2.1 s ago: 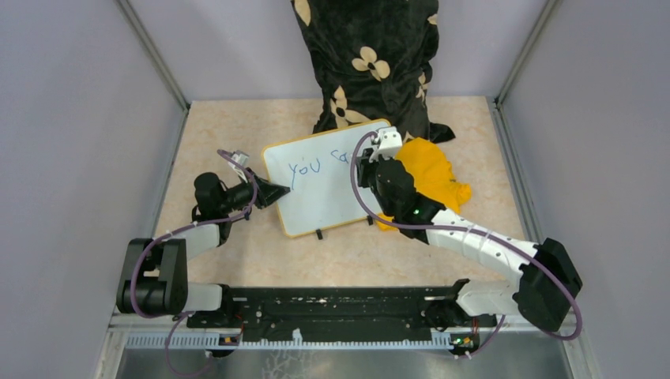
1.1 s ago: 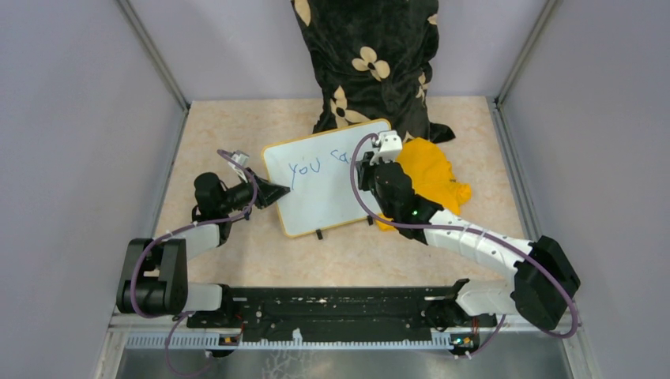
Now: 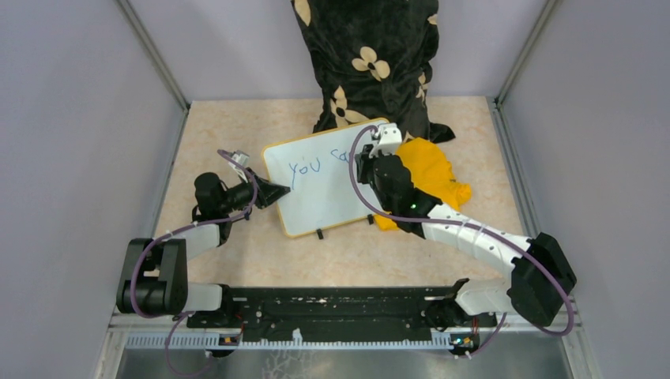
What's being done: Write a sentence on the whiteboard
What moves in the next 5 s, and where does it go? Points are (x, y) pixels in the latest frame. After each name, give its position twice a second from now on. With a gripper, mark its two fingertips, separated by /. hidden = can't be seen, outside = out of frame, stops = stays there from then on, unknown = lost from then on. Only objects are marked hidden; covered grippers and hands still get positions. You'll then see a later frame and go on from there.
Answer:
white marker pen: (360, 157) (363, 157) (365, 158) (367, 161) (364, 168) (350, 188) (341, 211) (339, 205) (333, 204) (322, 211) (317, 212)
robot's right gripper: (358, 155)/(360, 154) (361, 153)/(363, 152) (363, 157)/(365, 157) (364, 161)/(367, 160) (369, 156)/(372, 156) (343, 186)/(345, 185) (340, 209)/(342, 208) (343, 205)/(345, 204) (336, 188)/(338, 187) (318, 213)/(320, 212) (315, 208)/(317, 207)

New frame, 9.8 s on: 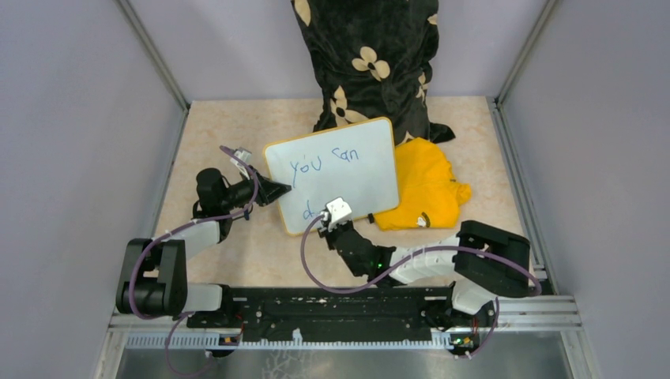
white marker pen: (321, 219) (321, 216) (320, 212) (320, 213) (321, 216) (325, 216) (325, 213) (322, 208) (322, 209) (327, 212) (341, 201)
robot's right gripper: (323, 218)/(325, 216) (320, 211)/(322, 210) (320, 211)/(322, 210) (321, 213)/(323, 212) (322, 217)/(324, 216) (326, 215)/(328, 214) (326, 212)/(328, 211) (322, 208)/(324, 207) (321, 209)/(323, 208) (324, 214)/(326, 213) (343, 192)/(345, 191)

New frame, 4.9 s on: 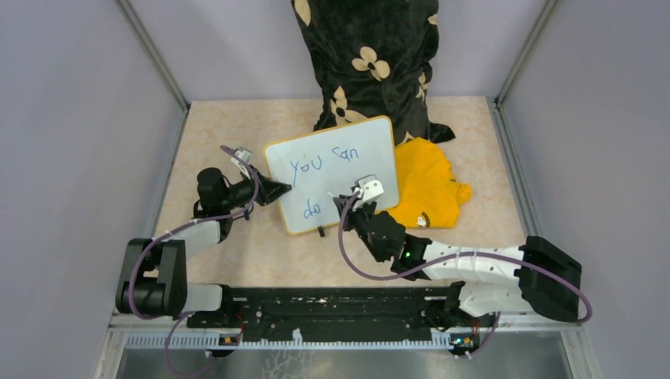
white marker pen: (338, 201) (357, 200) (339, 202) stops
robot's right gripper: (337, 196)/(339, 195) (355, 196)/(358, 195) (337, 200)/(339, 199) (335, 206)/(337, 205) (338, 211)/(340, 210) (338, 210)/(340, 209) (338, 206)/(340, 205) (337, 202)/(339, 202) (338, 201)/(340, 200) (334, 202)/(336, 201) (335, 208)/(337, 207)

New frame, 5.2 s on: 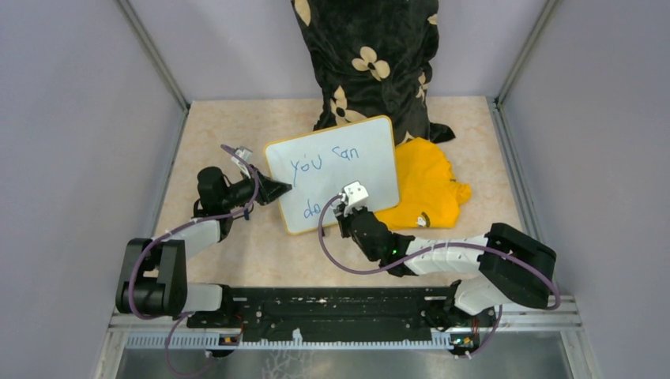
white marker pen: (336, 206) (341, 206) (345, 205) (346, 201) (344, 198) (345, 201) (349, 209) (348, 209) (348, 205) stops
robot's right gripper: (336, 208)/(338, 207) (340, 207)/(342, 206) (344, 203)/(346, 202) (343, 195)/(345, 195) (344, 196)/(346, 196) (344, 200)/(346, 199) (348, 208)/(350, 208) (347, 208)/(349, 207) (347, 205)/(349, 204) (347, 201)/(349, 201) (351, 199)/(353, 199)

